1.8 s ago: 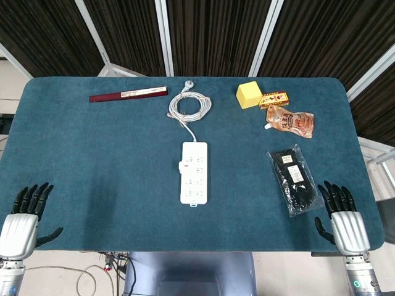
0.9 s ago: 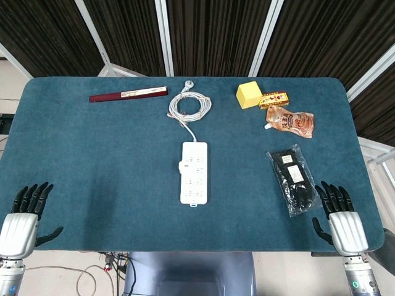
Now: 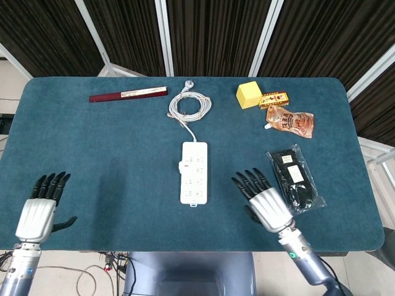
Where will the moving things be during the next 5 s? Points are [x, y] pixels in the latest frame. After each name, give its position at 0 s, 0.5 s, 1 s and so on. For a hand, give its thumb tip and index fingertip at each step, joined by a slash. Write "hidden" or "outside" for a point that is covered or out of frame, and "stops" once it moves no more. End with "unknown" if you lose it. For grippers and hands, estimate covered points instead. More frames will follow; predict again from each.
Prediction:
left hand: [77, 217]/[70, 175] [105, 196]/[104, 152] [132, 180]/[138, 136] [149, 175]/[158, 132] [163, 177]/[174, 137] [171, 181]/[182, 146] [178, 185]/[190, 152] [184, 185]/[195, 156] [186, 182]/[195, 156] [187, 179]/[195, 156] [187, 178]/[195, 157]
right hand: [246, 207]/[232, 178] [222, 218]/[206, 193] [207, 222]/[191, 201] [203, 221]/[187, 200] [202, 221]/[187, 200] [203, 221]/[188, 201] [203, 221]/[188, 201] [203, 221]/[189, 202] [203, 221]/[190, 203] [205, 220]/[191, 203] [206, 220]/[193, 201]

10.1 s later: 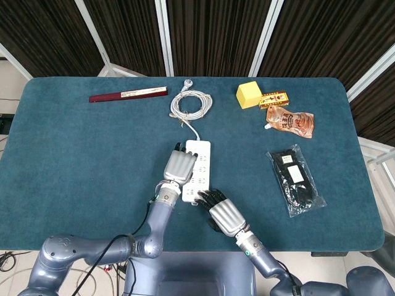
small white charger plug: hidden hidden hidden hidden hidden hidden hidden hidden hidden [186, 152] [170, 155]
left hand: [191, 175]/[197, 155] [190, 173]/[195, 155] [190, 173]/[196, 155] [191, 173]/[196, 155] [193, 173]/[197, 154] [194, 172]/[199, 154] [193, 171]/[197, 154] [194, 171]/[199, 153] [197, 170]/[201, 152] [191, 157]/[194, 141] [171, 162]/[173, 146]

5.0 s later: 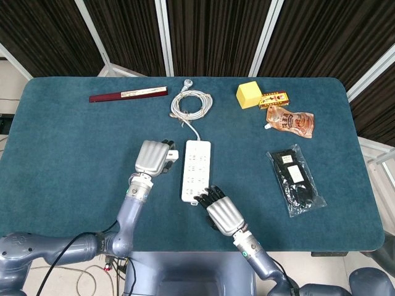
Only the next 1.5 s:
small white charger plug: [170, 155] [154, 161] hidden [128, 175]
left hand: [171, 162]/[173, 146] [154, 168]/[157, 151] [142, 173]/[146, 136] [116, 188]/[114, 148]
right hand: [209, 220]/[194, 197] [209, 210]/[195, 188] [221, 200]/[207, 176] [278, 190]/[273, 155]

